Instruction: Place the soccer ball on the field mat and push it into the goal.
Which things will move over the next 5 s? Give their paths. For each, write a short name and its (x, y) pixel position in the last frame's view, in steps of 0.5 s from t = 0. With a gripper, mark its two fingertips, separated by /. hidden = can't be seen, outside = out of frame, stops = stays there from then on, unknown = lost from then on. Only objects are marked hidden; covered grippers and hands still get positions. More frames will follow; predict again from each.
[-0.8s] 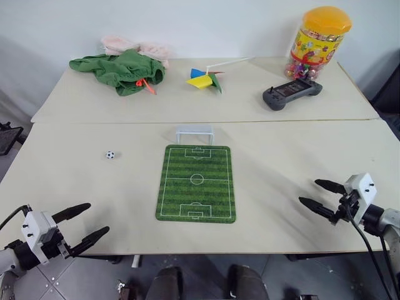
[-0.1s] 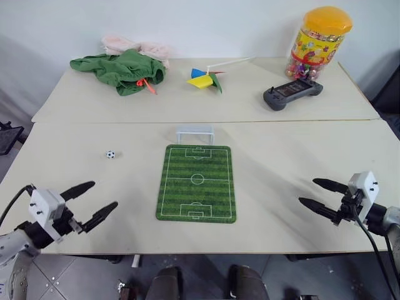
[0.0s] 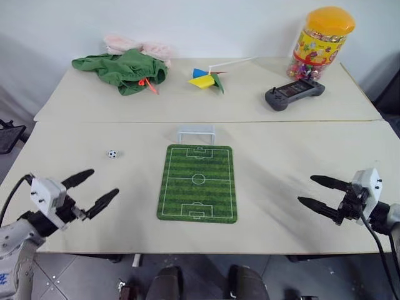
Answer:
small black and white soccer ball: (112, 154) (111, 154) (112, 154) (122, 165) (180, 189) (190, 204) (194, 208) (194, 208) (194, 208) (194, 208) (198, 183)
left gripper: (94, 170)/(119, 190) (99, 160)/(123, 172) (109, 151)/(127, 157) (124, 162)/(132, 166) (185, 184)/(188, 194) (195, 198)/(198, 209) (200, 203)/(203, 214) (200, 196)/(204, 219) (199, 199)/(201, 218) (199, 226)/(200, 231) (201, 189)/(202, 192)
right gripper: (310, 177)/(298, 198) (311, 177)/(299, 198) (311, 176)/(300, 199) (316, 175)/(306, 197) (311, 191)/(309, 220) (303, 199)/(301, 228) (301, 200)/(297, 229) (302, 198)/(296, 226) (306, 195)/(302, 225) (307, 201)/(306, 236) (311, 199)/(303, 229)

